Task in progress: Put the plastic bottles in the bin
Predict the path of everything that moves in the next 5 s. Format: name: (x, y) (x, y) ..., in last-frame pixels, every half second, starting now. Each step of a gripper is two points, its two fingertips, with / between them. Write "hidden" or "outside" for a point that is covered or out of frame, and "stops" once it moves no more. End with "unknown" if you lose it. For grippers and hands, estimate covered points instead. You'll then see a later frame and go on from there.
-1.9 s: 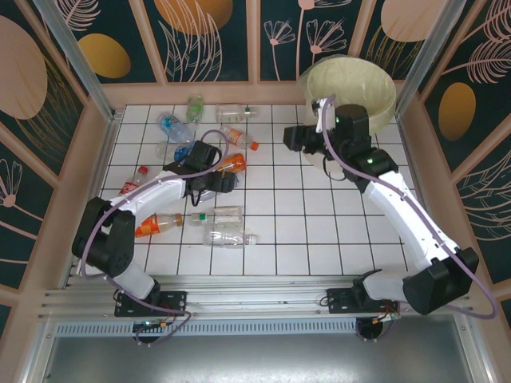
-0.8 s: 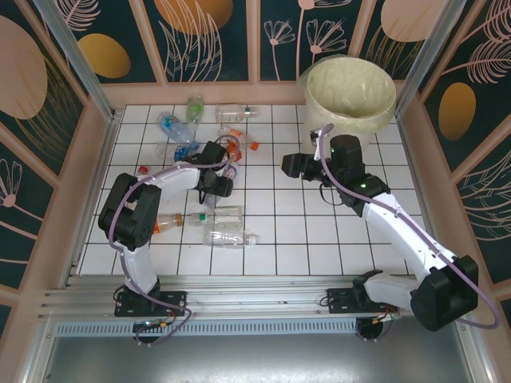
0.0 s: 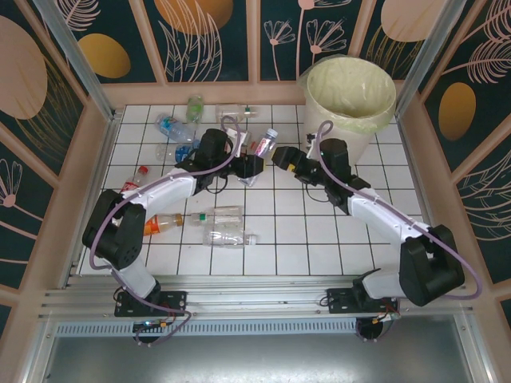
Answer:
clear bottle with purple label: (259, 157) (267, 160) (269, 157) (281, 140) (309, 102) (347, 79) (361, 81) hidden hidden hidden hidden
robot's left gripper: (255, 161)/(264, 163) (265, 165)/(273, 167) (264, 163)/(275, 166) (262, 158)/(279, 164) (251, 160)/(267, 172) (249, 163)/(266, 174) (246, 164)/(264, 175) (245, 164)/(264, 175) (219, 175)/(245, 182) (196, 186)/(225, 189) (198, 162)/(223, 167)
robot's right gripper: (272, 155)/(286, 164) (266, 149)/(277, 156) (266, 148)/(273, 152) (275, 132)/(282, 136) (308, 90)/(317, 92) (347, 65)/(359, 67) (358, 67)/(370, 71) (361, 88)/(374, 92) (364, 90)/(379, 95) (352, 83)/(374, 91) (318, 84)/(345, 86)

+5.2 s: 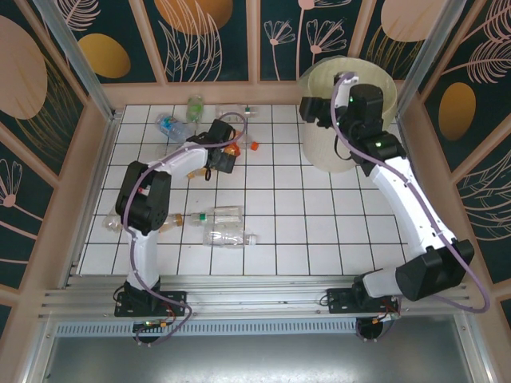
orange bottle with yellow cap: (217, 160) (219, 161) (220, 162) (221, 164) (240, 157) (250, 156) (257, 156) (272, 141) (307, 106) (345, 75) (350, 76)
robot's left gripper: (201, 157)/(224, 164) (196, 161)/(219, 169) (202, 171)/(219, 175) (209, 179)/(223, 181) (235, 169)/(246, 170) (251, 172)/(260, 173) (253, 171)/(264, 172) (251, 156)/(267, 160) (237, 154)/(256, 164) (228, 167)/(249, 177) (222, 169)/(244, 178)
robot's right gripper: (306, 100)/(331, 101) (296, 114)/(318, 114) (287, 126)/(307, 127) (275, 142)/(290, 149) (256, 145)/(269, 154) (247, 142)/(258, 150) (248, 141)/(254, 145) (257, 132)/(265, 135) (296, 87)/(308, 88) (343, 54)/(357, 57) (356, 46)/(371, 50)

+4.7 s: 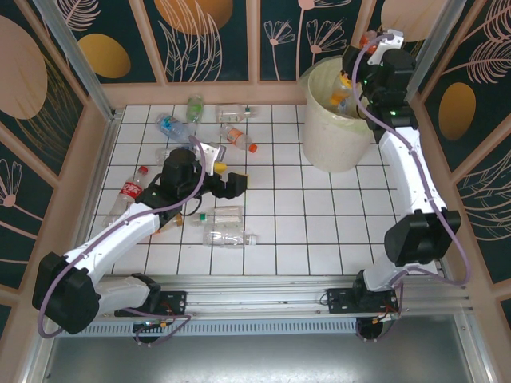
orange bottle with yellow cap: (351, 70) (350, 80) (347, 96) (346, 103) (345, 107) stops
clear bottle with green neck band: (218, 216) (218, 216) (218, 216) (218, 216) (218, 216) (218, 216) (219, 215) (227, 211) (231, 210) stops
robot's left gripper: (227, 168)/(248, 177) (216, 171)/(240, 179) (197, 183)/(225, 188) (193, 199)/(219, 208) (202, 201)/(227, 211) (209, 206)/(233, 218) (204, 213)/(228, 225) (221, 205)/(239, 212) (230, 192)/(253, 198) (214, 207)/(239, 214) (219, 210)/(238, 216)
robot's right gripper: (352, 48)/(367, 52) (349, 57)/(364, 60) (341, 83)/(357, 87) (337, 82)/(360, 89) (338, 78)/(365, 86) (331, 98)/(356, 104) (330, 104)/(355, 110) (313, 120)/(336, 124) (288, 144)/(309, 145) (287, 163)/(306, 168) (287, 163)/(306, 168)

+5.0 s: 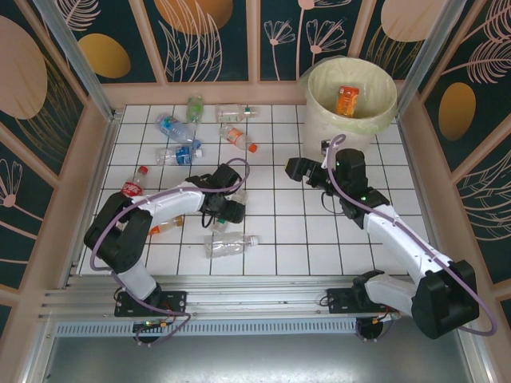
orange bottle with yellow cap: (345, 107) (345, 107) (345, 107) hidden hidden hidden (345, 107) (345, 107) (343, 107) (334, 105) (329, 106)
clear bottle with green neck band: (232, 210) (239, 205) (259, 190) (274, 164) (289, 137) (313, 105) (359, 66) (370, 84) (362, 97) (354, 103) hidden
clear unlabelled bottle with white cap: (229, 244) (229, 244) (229, 244) (229, 244) (229, 244) (229, 244) (229, 244) (229, 242) (232, 235) (244, 231) (247, 229)
robot's left gripper: (219, 210)/(238, 216) (230, 209)/(244, 212) (254, 192)/(264, 195) (257, 190)/(267, 193) (249, 178)/(269, 185) (224, 200)/(248, 208) (211, 219)/(236, 228) (204, 234)/(229, 247) (203, 237)/(227, 251) (222, 230)/(244, 240) (225, 222)/(251, 230)
robot's right gripper: (287, 163)/(306, 168) (283, 170)/(297, 179) (262, 168)/(276, 176) (256, 168)/(267, 172) (262, 152)/(274, 155) (310, 85)/(324, 88) (358, 47)/(376, 51) (369, 62)/(388, 66) (365, 79)/(382, 83) (350, 85)/(372, 89) (351, 68)/(378, 74)

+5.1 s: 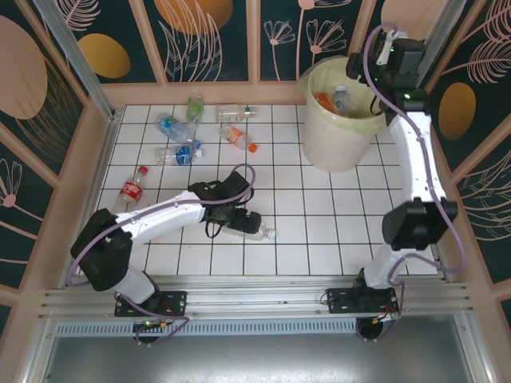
clear unlabelled bottle with white cap: (248, 229) (247, 227) (248, 225) (248, 225) (249, 225) (253, 219) (271, 159) (320, 96) (346, 69) (351, 96) (353, 107)
clear bottle with blue label: (177, 156) (177, 156) (177, 156) (177, 156) (177, 156) (177, 156) (177, 156) (182, 157) (189, 160) (202, 161) (210, 161)
robot's left gripper: (227, 219)/(253, 226) (224, 195)/(251, 199) (202, 183)/(230, 183) (172, 176)/(198, 168) (159, 176)/(183, 163) (156, 149)/(180, 138) (161, 140)/(187, 140) (169, 148)/(193, 151) (181, 160)/(203, 161) (191, 171)/(214, 171) (196, 166)/(219, 168)
robot's right gripper: (354, 61)/(382, 66) (302, 110)/(326, 106) (265, 183)/(284, 175) (243, 220)/(263, 210) (235, 230)/(253, 218) (241, 222)/(254, 214) (251, 169)/(266, 164) (306, 85)/(321, 87) (338, 56)/(352, 62) (340, 80)/(355, 85) (336, 97)/(356, 102)

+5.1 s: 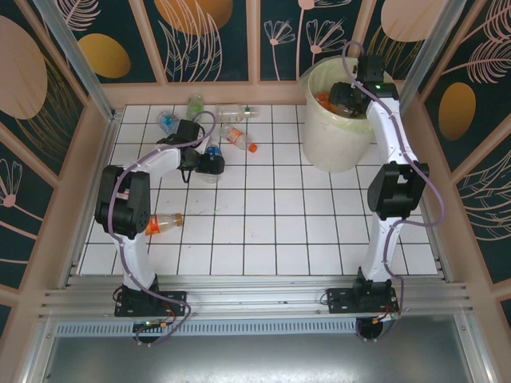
clear unlabelled bottle with white cap: (353, 108) (361, 109) hidden hidden hidden (365, 109) (365, 109) hidden (365, 109) stops
clear bottle with blue label: (212, 160) (211, 161) (220, 166) (240, 160) (260, 155) (272, 151) (286, 129) (320, 92) (351, 78) (352, 93) (350, 97)
robot's left gripper: (196, 166)/(219, 168) (201, 170)/(218, 172) (211, 176)/(224, 177) (243, 162)/(253, 164) (257, 159)/(266, 163) (264, 163)/(274, 167) (257, 153)/(275, 161) (213, 175)/(240, 181) (164, 204)/(193, 197) (150, 215)/(177, 202) (140, 208)/(164, 191)
robot's right gripper: (335, 97)/(357, 103) (334, 70)/(363, 77) (311, 103)/(333, 110) (272, 130)/(287, 135) (256, 140)/(273, 145) (257, 142)/(267, 145) (267, 125)/(278, 127) (312, 67)/(330, 66) (348, 53)/(368, 56) (351, 78)/(368, 82) (345, 74)/(368, 80)

